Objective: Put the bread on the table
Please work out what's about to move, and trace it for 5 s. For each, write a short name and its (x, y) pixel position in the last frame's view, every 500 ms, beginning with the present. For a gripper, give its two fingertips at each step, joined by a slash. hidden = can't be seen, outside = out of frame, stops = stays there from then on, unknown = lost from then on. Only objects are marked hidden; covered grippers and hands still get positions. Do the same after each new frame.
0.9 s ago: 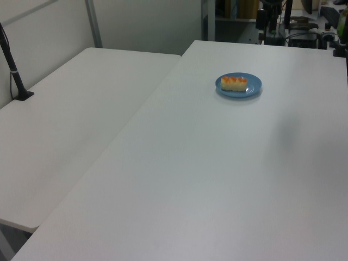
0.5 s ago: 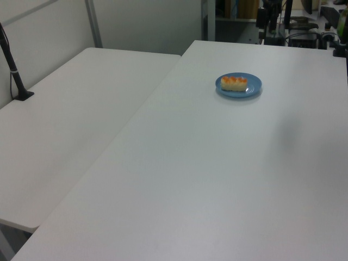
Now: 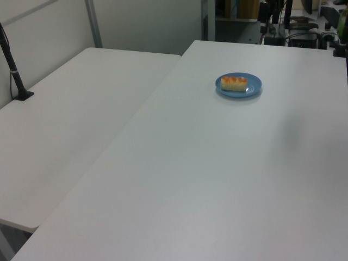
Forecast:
yellow bread with orange top: (234, 84) (234, 84) (234, 84) (234, 84) (234, 84) (234, 84) (234, 84) (235, 83) (234, 82) (231, 76) (222, 82)
gripper: (274, 24)/(263, 33) (274, 23)/(264, 32) (275, 23)/(265, 32) (279, 22)/(270, 31) (277, 24)/(270, 34) (259, 40)/(251, 51) (246, 64)/(239, 76) (243, 75)/(237, 87) (241, 81)/(238, 87) (237, 75)/(235, 78) (228, 78)/(226, 81)

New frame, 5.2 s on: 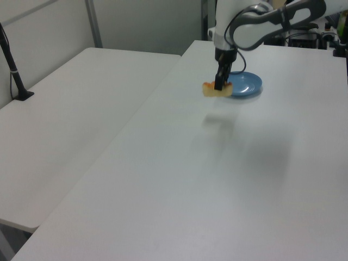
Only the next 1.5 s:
yellow bread with orange top: (217, 89) (217, 123) stops
gripper: (223, 89)/(221, 92) (224, 119)/(221, 126) (227, 101)/(220, 115) (258, 48)/(249, 59)

